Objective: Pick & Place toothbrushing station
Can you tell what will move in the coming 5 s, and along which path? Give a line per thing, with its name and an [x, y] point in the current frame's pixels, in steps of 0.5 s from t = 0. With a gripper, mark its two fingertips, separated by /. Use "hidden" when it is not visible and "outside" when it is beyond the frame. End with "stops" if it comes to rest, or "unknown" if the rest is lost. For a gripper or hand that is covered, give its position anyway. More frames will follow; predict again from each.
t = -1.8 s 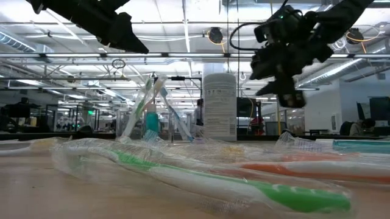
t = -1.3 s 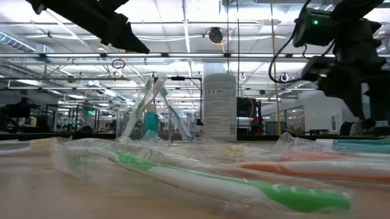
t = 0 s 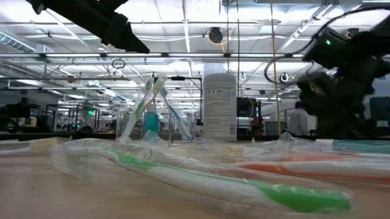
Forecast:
wrapped green toothbrush: [296, 144] [298, 143] [299, 143] [302, 143] [304, 140] [287, 131] [238, 103] [195, 83] [192, 97] [189, 103] [187, 108]
teal and white toothpaste tube: [358, 146] [358, 146] [358, 146] [358, 146] [361, 146] [372, 147] stops
robot's left gripper: [147, 50]/[150, 51] [147, 50]/[150, 51] [147, 51]/[150, 51] [147, 51]/[150, 51] [147, 51]/[150, 51] [147, 51]/[150, 51] [147, 51]/[150, 51] [147, 51]/[150, 51] [146, 52]/[150, 51] [140, 64]/[143, 64] [84, 94]/[80, 83]
robot's right gripper: [313, 139]/[313, 139] [277, 103]/[277, 104] [307, 126]/[310, 132] [305, 134]/[315, 139] [301, 143]/[309, 147] [270, 122]/[271, 123] [238, 48]/[238, 49] [197, 38]/[197, 39] [195, 67]/[196, 67] [195, 75]/[198, 76] [194, 80]/[198, 82]

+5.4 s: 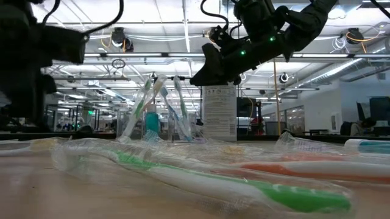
wrapped orange toothbrush: [9, 149] [9, 149] [40, 131] [117, 84] [140, 72] [138, 93] [140, 86] [137, 93] [136, 104] [136, 106] [136, 108]
robot's left gripper: [36, 125]/[28, 117] [22, 155]/[13, 153] [60, 144]/[59, 144] [128, 45]/[128, 45] [153, 50]/[153, 50] [143, 79]/[143, 79] [145, 64]/[146, 64] [142, 76]/[143, 76] [141, 86]/[144, 86] [136, 89]/[141, 89] [136, 89]/[143, 89]
robot's right gripper: [193, 82]/[197, 83] [194, 82]/[197, 83] [194, 82]/[197, 83] [193, 80]/[196, 81] [193, 80]/[196, 80] [193, 79]/[196, 80] [192, 78]/[196, 79] [192, 78]/[196, 79] [195, 87]/[198, 88] [202, 105]/[203, 107] [209, 120]/[212, 125]

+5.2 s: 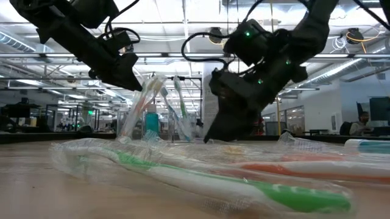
wrapped purple toothbrush: [225, 144] [216, 113] [207, 83] [198, 73] [187, 93] [182, 105] [186, 105] [190, 105] stops
robot's left gripper: [136, 89]/[143, 89] [135, 91]/[142, 91] [135, 91]/[142, 91] [135, 91]/[142, 91] [136, 91]/[142, 91] [136, 91]/[142, 91] [137, 91]/[143, 91] [141, 97]/[145, 90] [114, 140]/[124, 132] [136, 138]/[145, 133] [131, 147]/[141, 141]
robot's right gripper: [208, 143]/[212, 147] [202, 150]/[204, 150] [200, 102]/[201, 102] [189, 45]/[189, 45] [181, 71]/[181, 71] [181, 90]/[181, 90] [190, 86]/[192, 87] [211, 86]/[215, 87] [233, 88]/[235, 89] stops

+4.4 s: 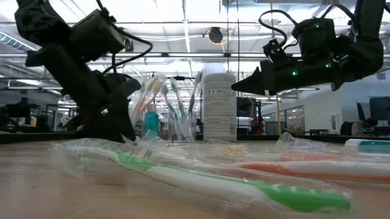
wrapped green toothbrush: hidden hidden [119, 144] [129, 115] [145, 74] [145, 77] [141, 92] [137, 107] stops
small teal mouthwash bottle: [152, 122] [152, 122] [160, 122] [164, 124] stops
robot's left gripper: [126, 143]/[136, 139] [131, 146]/[141, 140] [139, 158]/[143, 156] [154, 107]/[154, 107] [150, 35]/[150, 35] [153, 86]/[153, 86] [140, 88]/[140, 88] [140, 91]/[144, 92] [136, 68]/[143, 68] [130, 63]/[126, 46] [154, 53]/[149, 35]

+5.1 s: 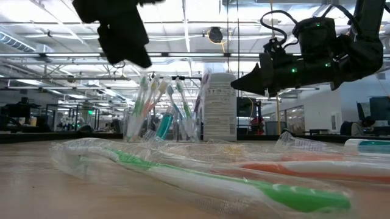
small teal mouthwash bottle: hidden hidden hidden hidden hidden [165, 55] [168, 87] [167, 96] [168, 115] [166, 122] [164, 123]
robot's left gripper: [149, 64]/[145, 42] [90, 70]/[77, 23] outside outside outside [161, 28]/[168, 25] [173, 81]/[179, 81] [170, 81]/[176, 82] [174, 101]/[183, 103] [171, 83]/[187, 85] [192, 43]/[201, 35]
robot's right gripper: [233, 84]/[235, 86] [233, 81]/[235, 83] [236, 101]/[238, 103] [237, 105]/[238, 107] [246, 124]/[248, 126] [243, 118]/[244, 120] [245, 121]/[246, 123] [246, 120]/[247, 122] [246, 119]/[246, 122] [245, 119]/[246, 121] [245, 111]/[245, 115]

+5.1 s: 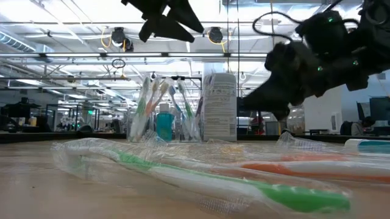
wrapped blue toothbrush: [347, 148] [347, 148] [347, 148] [347, 148] [347, 148] [347, 148] [349, 149] [352, 149] [363, 148] [294, 87] [272, 46]
robot's left gripper: [194, 40]/[203, 31] [198, 32]/[205, 21] [199, 31]/[205, 21] [198, 33]/[205, 23] [199, 32]/[205, 21] [199, 31]/[205, 21] [200, 30]/[206, 20] [200, 30]/[206, 20] [200, 30]/[206, 20] [201, 29]/[207, 18] [235, 26]/[244, 15]
robot's right gripper: [244, 100]/[244, 106] [268, 76]/[264, 82] [383, 116]/[380, 127] outside outside outside [367, 135]/[374, 140] [372, 149]/[379, 152] [354, 146]/[354, 146] [261, 59]/[261, 60] [249, 7]/[249, 7]

